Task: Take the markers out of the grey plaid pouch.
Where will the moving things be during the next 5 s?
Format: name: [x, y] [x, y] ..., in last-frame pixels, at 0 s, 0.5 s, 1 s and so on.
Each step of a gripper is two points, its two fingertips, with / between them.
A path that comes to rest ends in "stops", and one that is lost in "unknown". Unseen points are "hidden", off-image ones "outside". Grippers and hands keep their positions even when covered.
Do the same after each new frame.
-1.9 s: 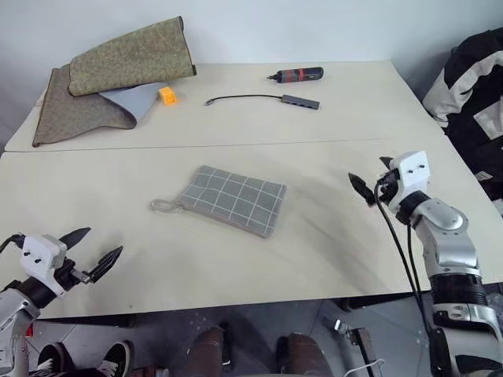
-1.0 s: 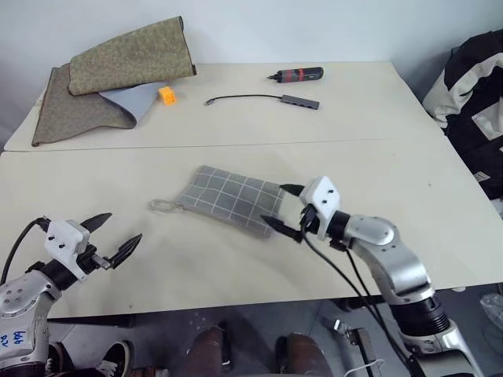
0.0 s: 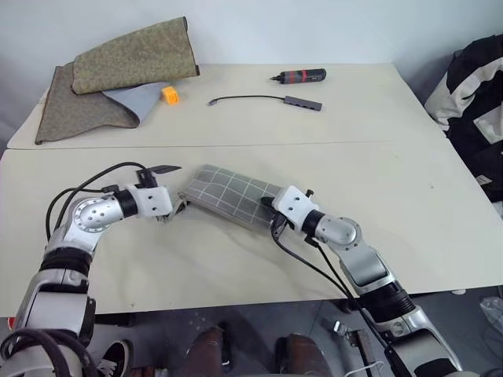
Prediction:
grey plaid pouch: [233, 197] [233, 197] [238, 199] [249, 198] [254, 198] [253, 196] [251, 197] [248, 197] [250, 201] [254, 188] [264, 188]
left gripper: [182, 167]/[189, 201] [198, 180]/[198, 204] [202, 192]/[199, 200] [213, 201]/[211, 206] [220, 203]/[218, 209] [220, 197]/[220, 209] [218, 192]/[219, 212] [217, 186]/[219, 215] [215, 198]/[217, 208] [215, 190]/[217, 194] [234, 194]/[232, 200]
right gripper: [263, 207]/[261, 200] [264, 208]/[263, 201] [265, 200]/[266, 194] [254, 226]/[260, 199] [260, 221]/[263, 200] [266, 210]/[266, 197] [268, 205]/[269, 195] [270, 200]/[273, 193] [270, 202]/[273, 195] [275, 192]/[285, 170] [255, 219]/[268, 199]

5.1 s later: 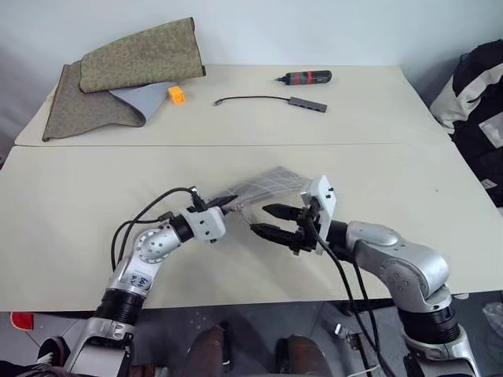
grey plaid pouch: [266, 189] [270, 191] [260, 202] [239, 196] [246, 203] [263, 204] [266, 208] [280, 210] stops
left gripper: [238, 196]/[236, 202] [241, 197]/[239, 203] [215, 210]/[217, 218] [201, 200]/[207, 205] [210, 204]/[214, 210] [226, 204]/[229, 210] [226, 207]/[230, 212] [238, 218]/[240, 226] [240, 218]/[242, 227] [242, 219]/[244, 226] [244, 219]/[246, 226]
right gripper: [250, 226]/[263, 207] [244, 229]/[250, 221] [286, 205]/[292, 200] [308, 201]/[316, 188] [313, 180]/[321, 163] [257, 196]/[258, 192] [236, 207]/[239, 203] [256, 217]/[259, 210] [257, 220]/[261, 208] stops

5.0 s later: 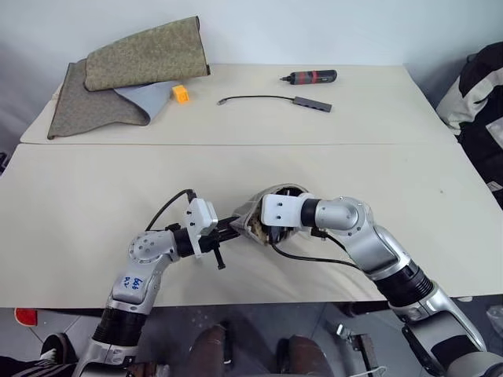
grey plaid pouch: [279, 213] [281, 209] [281, 211] [275, 212] [273, 202] [257, 193] [261, 194] [264, 195] [270, 196] [278, 196] [283, 200]
black marker with red cap: hidden hidden [278, 214] [277, 215] [303, 179] [372, 157] [374, 180] [377, 202] [381, 213] [380, 212] hidden
left gripper: [244, 219]/[246, 226] [242, 214]/[245, 222] [240, 211]/[244, 219] [238, 208]/[242, 214] [238, 205]/[242, 210] [223, 201]/[227, 207] [226, 202]/[230, 207] [229, 202]/[233, 207] [235, 203]/[239, 208] [245, 205]/[249, 211] [249, 214]/[253, 221]
right gripper: [258, 222]/[262, 210] [259, 216]/[263, 207] [260, 214]/[264, 207] [258, 213]/[261, 205] [278, 172]/[282, 160] [349, 139]/[360, 129] [346, 152]/[365, 141] [344, 165]/[370, 152] [303, 146]/[323, 119] [265, 199]/[270, 186] [265, 208]/[268, 197]

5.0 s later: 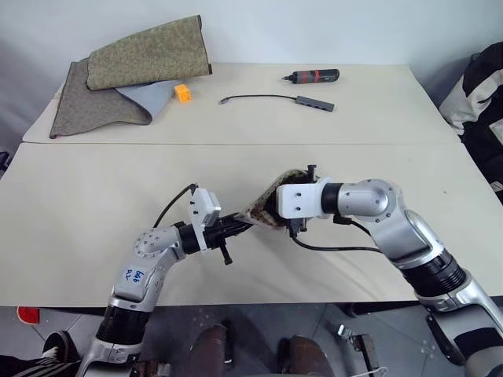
grey plaid pouch: [283, 200] [279, 204] [281, 206] [283, 205] [286, 206] [288, 206] [291, 204] [292, 204] [288, 205] [277, 197] [244, 177]
green highlighter: hidden hidden hidden hidden hidden hidden hidden hidden hidden [297, 193] [343, 126]
left gripper: [249, 214]/[253, 221] [254, 218]/[256, 225] [255, 220]/[258, 227] [252, 220]/[255, 227] [254, 221]/[257, 228] [257, 219]/[260, 226] [260, 216]/[264, 223] [262, 214]/[266, 221] [251, 207]/[255, 214] [241, 203]/[246, 208] [215, 192]/[218, 194]
right gripper: [265, 208]/[268, 197] [263, 214]/[266, 202] [270, 215]/[273, 206] [270, 214]/[273, 200] [266, 219]/[270, 198] [269, 218]/[272, 200] [276, 213]/[279, 203] [279, 210]/[283, 203] [277, 209]/[281, 203] [281, 192]/[286, 177] [329, 120]/[340, 111]

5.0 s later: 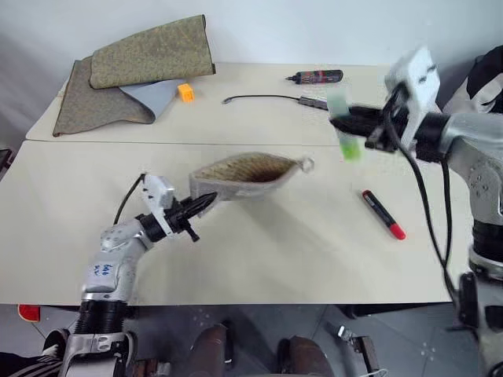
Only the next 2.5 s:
grey plaid pouch: [244, 177] [234, 171] [226, 178] [215, 185] [209, 185] [210, 185]
green highlighter: [343, 126] [343, 221] [338, 220] stops
left gripper: [215, 192]/[218, 194] [211, 189]/[213, 192] [204, 194]/[207, 196] [194, 198]/[197, 200] [175, 199]/[184, 203] [123, 205]/[151, 223]
right gripper: [329, 120]/[340, 111] [328, 215]/[337, 206] [316, 210]/[327, 196] [308, 206]/[320, 188] [305, 203]/[319, 181] [327, 199]/[343, 180]

